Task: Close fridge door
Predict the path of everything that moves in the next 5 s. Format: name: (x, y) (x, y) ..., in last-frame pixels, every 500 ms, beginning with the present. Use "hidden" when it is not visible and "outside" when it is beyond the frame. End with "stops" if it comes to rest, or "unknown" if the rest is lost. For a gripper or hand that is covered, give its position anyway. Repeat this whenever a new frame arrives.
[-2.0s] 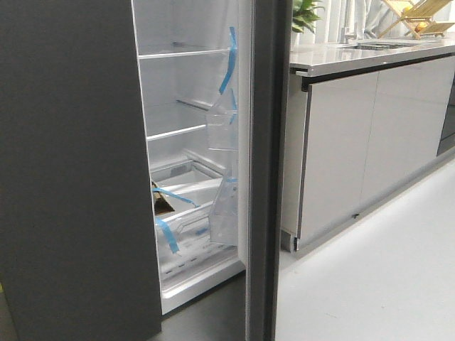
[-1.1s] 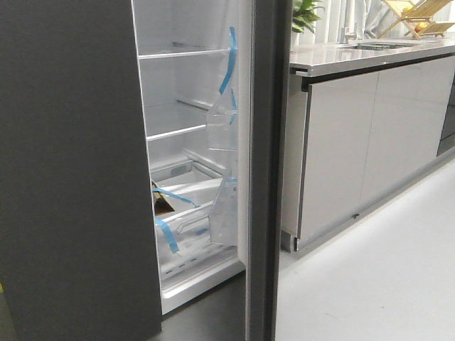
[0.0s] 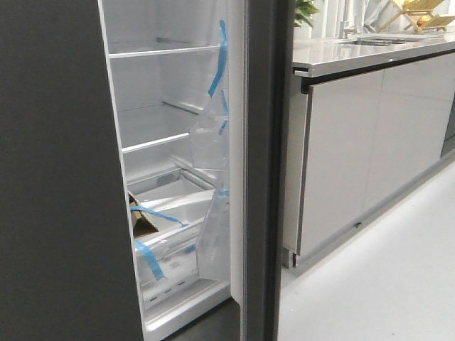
dark gray fridge door: (252, 166) (262, 169) (278, 170) (295, 170) (310, 170) (313, 170) stops

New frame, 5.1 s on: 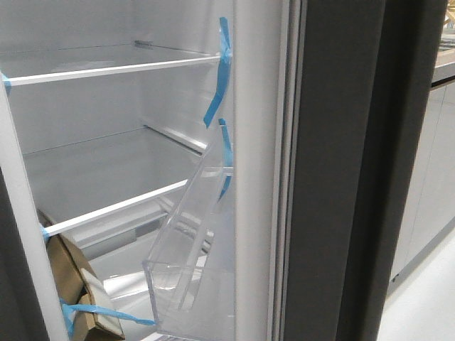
dark gray fridge door: (314, 170) (301, 170) (219, 168) (180, 165) (170, 165) stops

